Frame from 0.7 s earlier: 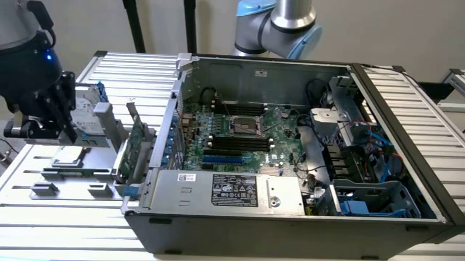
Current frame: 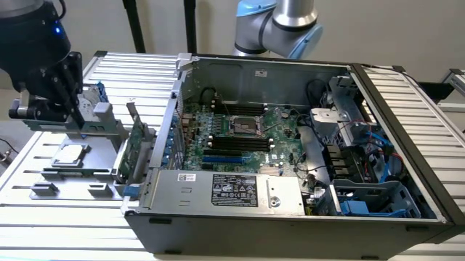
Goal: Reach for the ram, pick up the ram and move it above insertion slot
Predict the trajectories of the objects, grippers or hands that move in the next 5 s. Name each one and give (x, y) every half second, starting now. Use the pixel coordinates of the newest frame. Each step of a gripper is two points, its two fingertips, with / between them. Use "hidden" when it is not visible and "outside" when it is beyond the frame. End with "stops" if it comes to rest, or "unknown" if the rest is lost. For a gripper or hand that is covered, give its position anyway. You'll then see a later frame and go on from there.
green RAM module: (73, 127) (80, 118) (91, 112) (107, 111) (122, 110) (138, 109) (152, 109) (163, 109) (172, 109) (182, 107) (192, 103)
gripper: (80, 124)/(79, 126) (88, 113)/(87, 115) (101, 107)/(100, 109) (116, 105)/(116, 107) (132, 104)/(132, 106) (148, 104)/(148, 106) (162, 104)/(161, 106) (173, 105)/(173, 106) (183, 105)/(183, 107) (192, 104)/(192, 106) (202, 100)/(202, 102)

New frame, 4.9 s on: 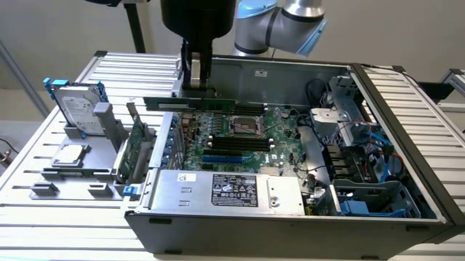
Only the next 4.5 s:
green RAM module: (190, 104) (200, 100) (210, 95) (219, 91) (228, 87) (234, 85) (238, 83) (240, 85) (242, 86) (243, 87)
gripper: (199, 101)/(199, 103) (209, 97)/(210, 98) (219, 92)/(219, 94) (228, 88)/(228, 89) (235, 84)/(236, 86) (241, 82)/(241, 83) (245, 81)/(245, 82) (248, 83)/(248, 84) (250, 85)/(250, 86) (251, 86)/(251, 87)

